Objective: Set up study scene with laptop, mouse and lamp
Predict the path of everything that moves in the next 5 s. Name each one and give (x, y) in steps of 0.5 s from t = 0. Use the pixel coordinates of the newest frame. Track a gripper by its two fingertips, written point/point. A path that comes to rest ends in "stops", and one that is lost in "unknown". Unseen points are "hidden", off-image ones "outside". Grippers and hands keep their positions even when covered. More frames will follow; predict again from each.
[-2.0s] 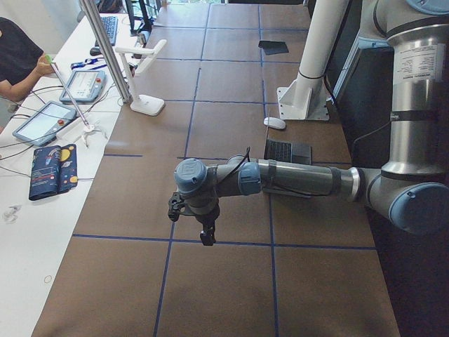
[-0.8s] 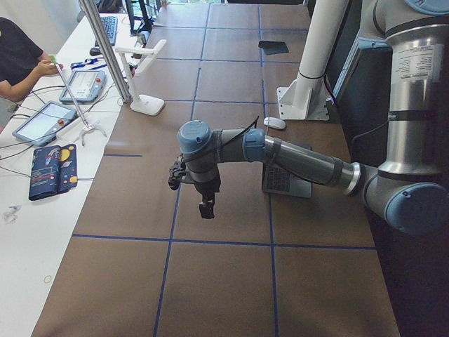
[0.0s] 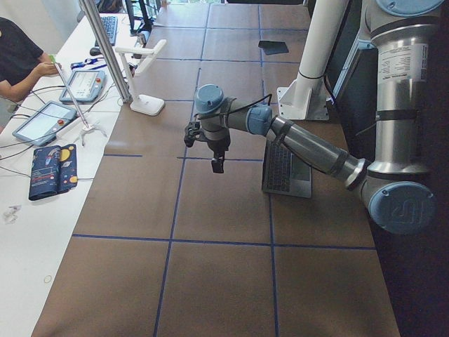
grey laptop: (286, 168) (286, 168) (286, 168) (286, 168) (286, 168) (286, 168) (286, 168) (279, 166) (263, 159) (237, 144) (214, 129)
robot's left gripper: (218, 177)/(224, 156) (243, 151)/(237, 133) (262, 137)/(248, 125) (269, 132)/(250, 125) (273, 136)/(254, 130) (278, 142)/(260, 138) (276, 143)/(262, 140) (265, 137)/(264, 136) (238, 129)/(237, 128) (212, 116)/(211, 116) (197, 98)/(196, 98)

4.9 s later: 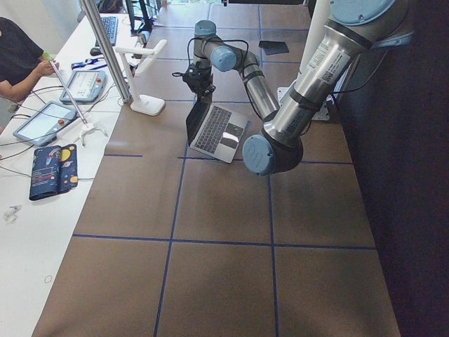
grey laptop: (215, 131) (212, 119) (210, 108) (207, 100) stops
robot's left gripper: (199, 100)/(198, 100) (196, 83)/(195, 83) (196, 74)/(195, 74) (191, 75)/(190, 75) (190, 76)/(187, 75) (193, 75)/(181, 72) (192, 76)/(179, 73) (197, 85)/(184, 81) (198, 88)/(185, 84) stops
robot's right gripper: (226, 7)/(223, 2) (225, 7)/(223, 2) (225, 7)/(223, 2) (225, 8)/(223, 3) (224, 9)/(222, 4) (223, 13)/(221, 9) (230, 27)/(230, 23) (246, 34)/(247, 29) (258, 36)/(258, 32) (263, 42)/(263, 37) (265, 44)/(265, 39)

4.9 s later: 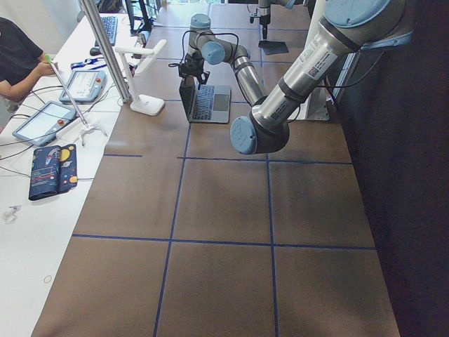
black mouse pad: (274, 47) (274, 47) (274, 48) (261, 54) (239, 63) (220, 70) (206, 73) stops
robot's left gripper: (199, 90)/(186, 85) (199, 90)/(186, 85) (198, 90)/(186, 86) (198, 90)/(185, 86) (197, 90)/(184, 86) (197, 91)/(185, 86) (200, 92)/(187, 87) (203, 94)/(190, 89) (229, 106)/(215, 96) (261, 117)/(251, 106) (269, 119)/(266, 106)
robot's right gripper: (265, 44)/(265, 39) (267, 45)/(266, 41) (267, 45)/(267, 44) (264, 48)/(264, 48) (245, 58)/(245, 58) (216, 65)/(217, 65) (202, 67)/(202, 67) (197, 67)/(199, 66) (193, 59)/(197, 56) (189, 50)/(195, 48) (188, 49)/(194, 47)

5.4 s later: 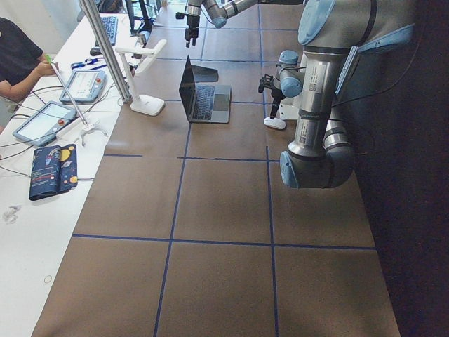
white computer mouse: (274, 123) (274, 123) (274, 123) (274, 123) (274, 123) (274, 123) (274, 122) (270, 120) (254, 106) (247, 94) (237, 85)
robot's left gripper: (272, 119)/(274, 107) (269, 123)/(275, 112) (269, 126)/(274, 116) (268, 125)/(274, 115) (269, 126)/(274, 116) (269, 128)/(275, 118) (273, 128)/(277, 119) (266, 126)/(269, 118) (253, 113)/(256, 105) (247, 100)/(250, 93) (238, 90)/(241, 83)

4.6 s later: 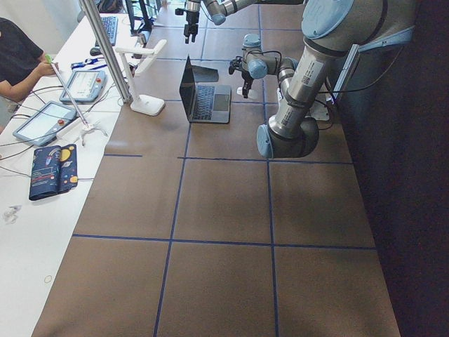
white computer mouse: (246, 92) (235, 83) (225, 75) (215, 68) (207, 64) (203, 67) (201, 69) (204, 67) stops
robot's left gripper: (246, 98)/(249, 91) (236, 88)/(238, 81) (225, 79)/(228, 73) (216, 73)/(218, 67) (207, 69)/(209, 63) (200, 71)/(202, 64) (201, 73)/(203, 66) (206, 72)/(206, 65) stops

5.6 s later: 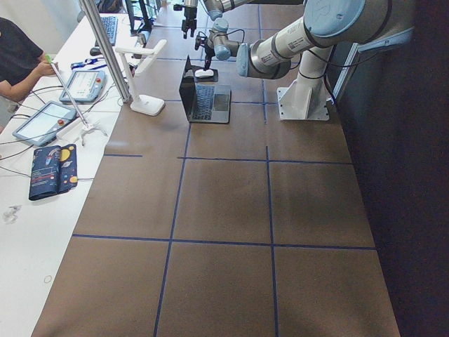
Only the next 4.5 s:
robot's left gripper: (205, 71)/(206, 60) (207, 65)/(208, 53) (206, 69)/(208, 56) (196, 89)/(199, 75) (187, 116)/(193, 102) (177, 148)/(185, 132) (172, 181)/(182, 163) (171, 213)/(182, 192) (177, 229)/(187, 206) (185, 236)/(193, 212)
robot's right gripper: (186, 40)/(192, 38) (183, 34)/(189, 31) (184, 22)/(188, 18) (196, 15)/(198, 9) (206, 10)/(208, 5) (212, 9)/(214, 4) (221, 11)/(222, 5) (231, 7)/(230, 1) stops

